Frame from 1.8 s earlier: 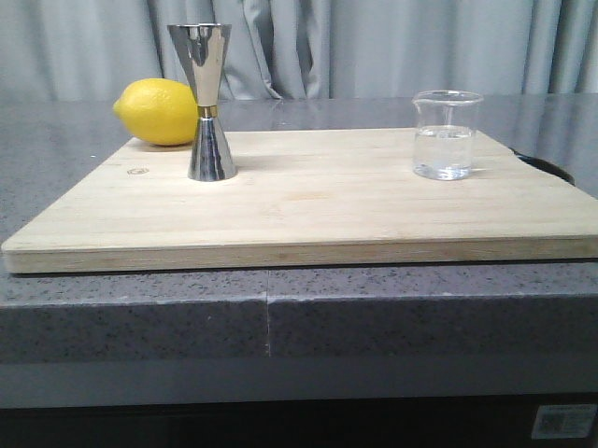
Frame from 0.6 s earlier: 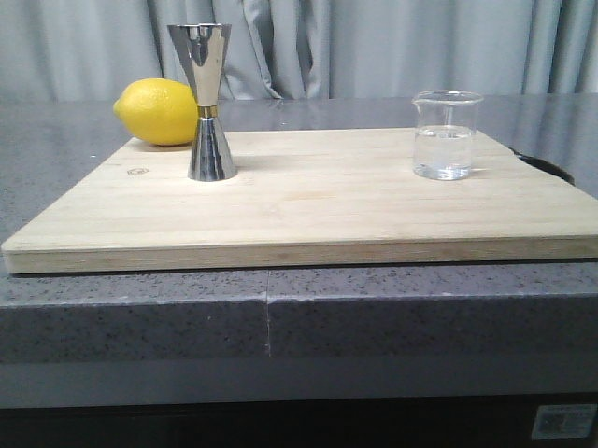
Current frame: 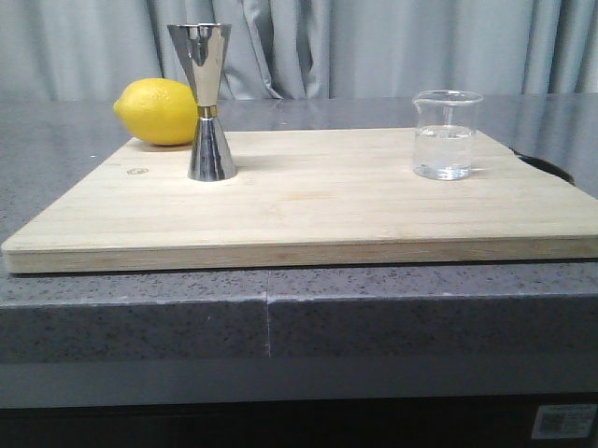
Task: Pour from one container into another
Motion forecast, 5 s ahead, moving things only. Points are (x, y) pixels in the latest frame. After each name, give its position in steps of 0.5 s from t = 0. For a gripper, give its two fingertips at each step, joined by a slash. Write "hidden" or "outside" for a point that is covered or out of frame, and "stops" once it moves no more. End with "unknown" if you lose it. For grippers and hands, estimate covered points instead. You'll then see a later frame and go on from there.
robot's left gripper: outside outside outside outside outside outside outside outside (26, 55)/(74, 53) (143, 136)/(167, 142) (168, 105)/(191, 107)

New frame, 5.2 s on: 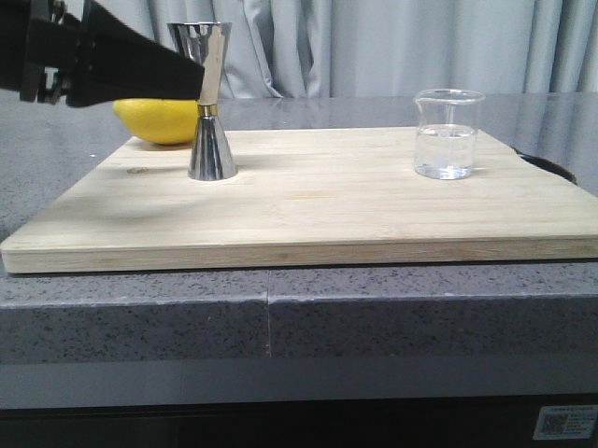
steel double-cone jigger: (206, 102) (206, 102) (206, 102) (206, 102) (207, 101) (208, 99) (208, 97) (214, 75) (219, 52) (246, 41) (270, 30)
robot's left gripper: (172, 79)/(195, 81) (194, 107)/(216, 108) (207, 117)/(229, 116) (218, 103)/(236, 102) (225, 104)/(240, 103) (228, 104)/(236, 103) (230, 103)/(236, 102) (236, 92)/(242, 91) (248, 41)/(252, 39) (270, 28)/(274, 26) (302, 17)/(306, 14)
robot's right gripper: outside outside outside outside outside outside outside outside outside (534, 72)/outside (505, 94)/(593, 85)

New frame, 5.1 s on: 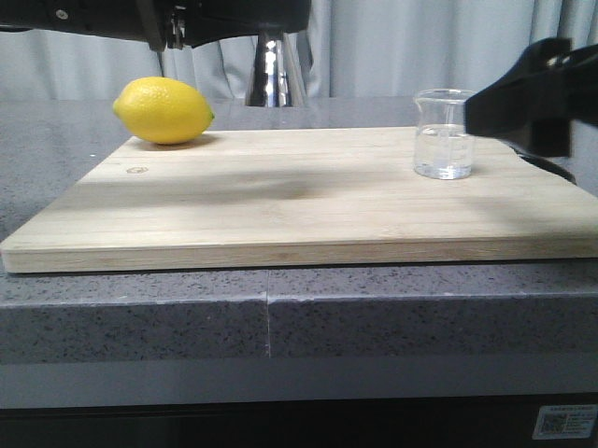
steel double-cone jigger: (272, 28) (279, 27) (279, 27) (279, 27) (279, 27) (279, 27) (279, 27) (280, 29) (290, 31) stops
small glass beaker: (447, 134) (447, 134) (447, 134) (444, 135) (439, 135) (440, 129) (446, 88) (448, 35) hidden hidden hidden
robot's left gripper: (305, 14)/(309, 11) (311, 13)/(316, 9) (311, 12)/(316, 9) (311, 12)/(316, 9) (311, 12)/(316, 9) (311, 12)/(316, 9) (311, 12)/(316, 9) (311, 14)/(316, 10) (327, 14)/(332, 10) stops
robot's right gripper: (481, 110)/(566, 100) (411, 141)/(488, 127) (388, 137)/(462, 124) (395, 134)/(445, 126) (392, 145)/(440, 136) (396, 143)/(436, 136) (408, 95)/(449, 89) outside outside outside outside

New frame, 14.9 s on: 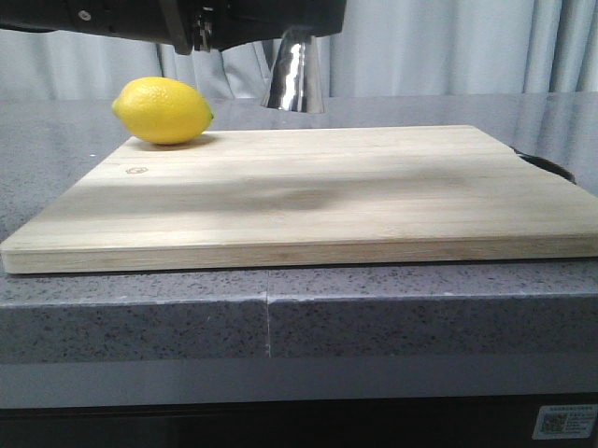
small glass beaker: hidden hidden hidden hidden hidden (463, 5) (457, 51) (452, 86) (450, 107) (452, 112) (456, 111)
robot's right gripper: outside outside outside outside outside (447, 22)/(469, 16) (437, 69)/(457, 62) (432, 102)/(452, 93) (430, 126)/(451, 118) stops

